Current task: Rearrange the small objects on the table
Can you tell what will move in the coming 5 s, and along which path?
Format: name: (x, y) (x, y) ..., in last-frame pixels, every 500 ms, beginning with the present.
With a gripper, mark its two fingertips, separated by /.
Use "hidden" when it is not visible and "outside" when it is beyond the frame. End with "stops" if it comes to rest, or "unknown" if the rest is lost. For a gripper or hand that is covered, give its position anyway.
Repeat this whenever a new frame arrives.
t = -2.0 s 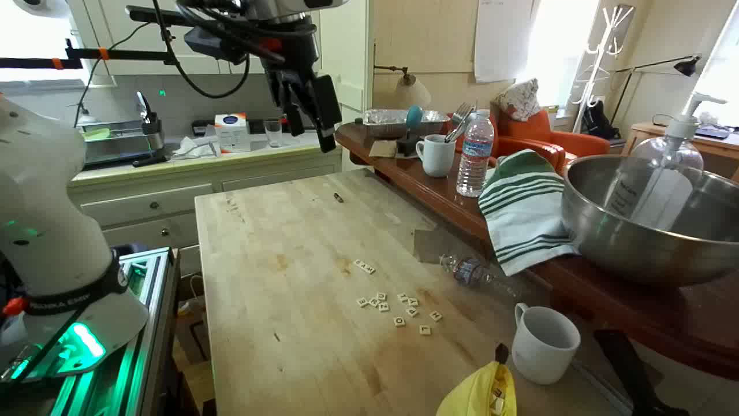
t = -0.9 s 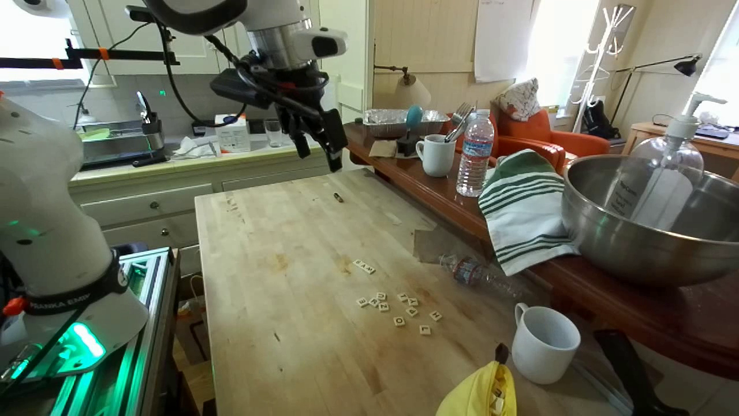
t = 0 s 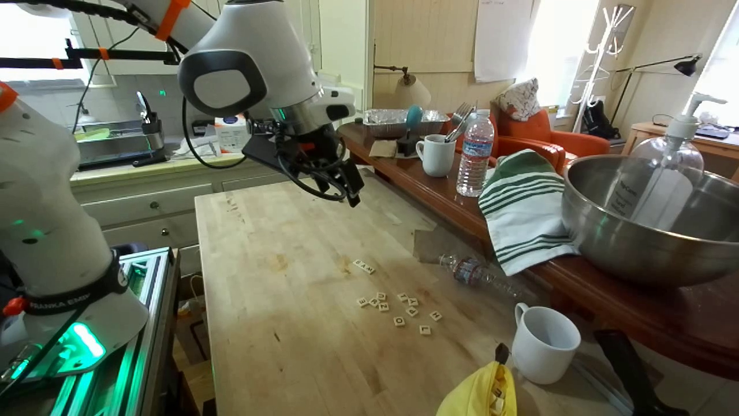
cream letter tile: (358, 263) (358, 263) (358, 263) (358, 263) (358, 263) (358, 263) (358, 263) (360, 261) (364, 257) (374, 253) hidden
gripper: (355, 204)/(327, 192) (350, 212)/(322, 199) (350, 225)/(323, 214) (352, 236)/(333, 226) (352, 249)/(347, 247) (353, 256)/(353, 256) (356, 258)/(356, 258) (359, 259)/(359, 259) (362, 255)/(362, 255) (373, 255)/(373, 255) (384, 262)/(383, 262)

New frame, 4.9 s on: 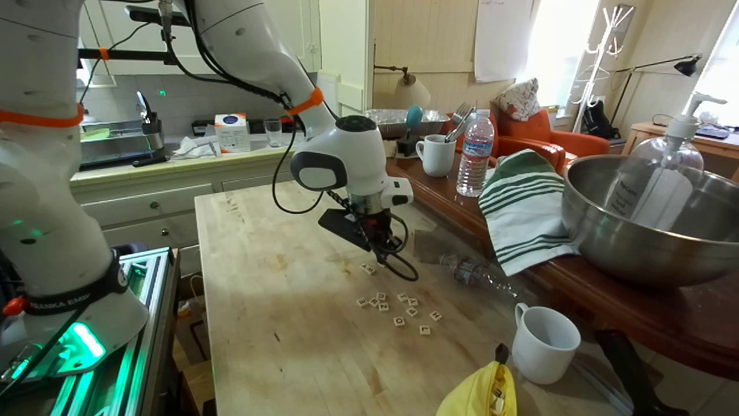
cream letter tile: (412, 302) (412, 302) (412, 302) (412, 302) (412, 302) (412, 301) (412, 301) (412, 301) (403, 291) (394, 282) (394, 282)
gripper: (382, 261)/(382, 261) (391, 275)/(390, 275) (397, 277)/(397, 277) (407, 281)/(406, 281) (414, 290)/(413, 290) (411, 298)/(410, 298) (416, 301)/(416, 301) (419, 301)/(418, 301) (415, 290)/(415, 290) (410, 276)/(410, 276) (402, 265)/(402, 265)

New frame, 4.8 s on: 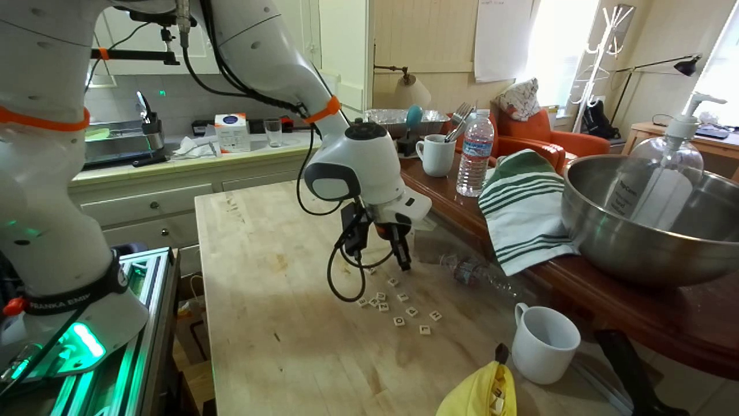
cream letter tile: (376, 251) (376, 251) (376, 251) (376, 251) (376, 251) (376, 251) (376, 251) (376, 251) (372, 252) (365, 254) (359, 255)
gripper: (406, 269)/(406, 268) (396, 259)/(396, 259) (385, 253)/(385, 253) (368, 246)/(368, 245) (365, 239)/(364, 239) (372, 242)/(372, 242) (379, 246)/(378, 246) (381, 249)/(381, 249) (378, 251)/(378, 251) (370, 252)/(369, 252) (364, 255)/(364, 255)

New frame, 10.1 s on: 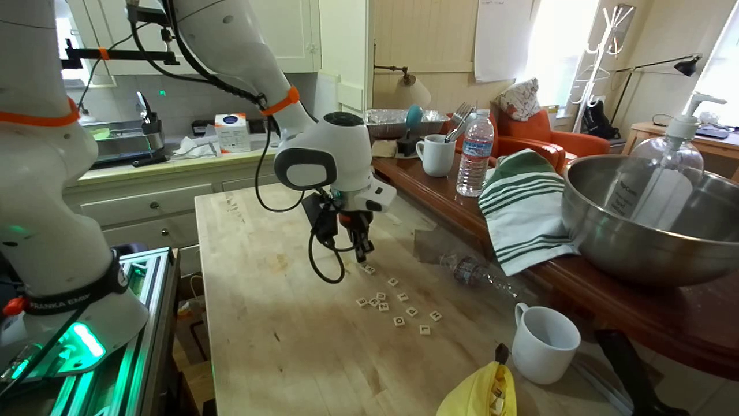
cream letter tile: (394, 282) (394, 282) (394, 282) (394, 282) (394, 282) (394, 282) (394, 282) (394, 282) (394, 282) (399, 291) (410, 305)
gripper: (362, 260)/(361, 260) (362, 261)/(362, 260) (362, 261)/(362, 261) (362, 261)/(362, 261) (363, 256)/(363, 256) (366, 251)/(366, 251) (377, 261)/(377, 261) (390, 272)/(390, 272) (397, 278)/(397, 278) (402, 286)/(402, 286) (404, 298)/(404, 297)

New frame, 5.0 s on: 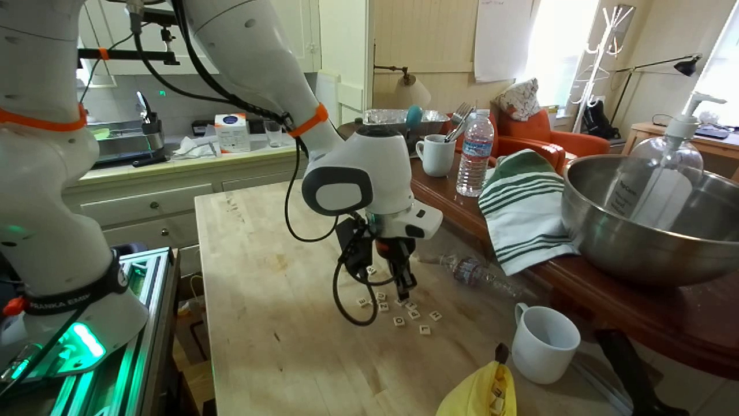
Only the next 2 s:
gripper: (404, 298)/(404, 297) (384, 267)/(384, 267) (375, 256)/(362, 247) (379, 256)/(354, 241) (378, 255)/(353, 239)

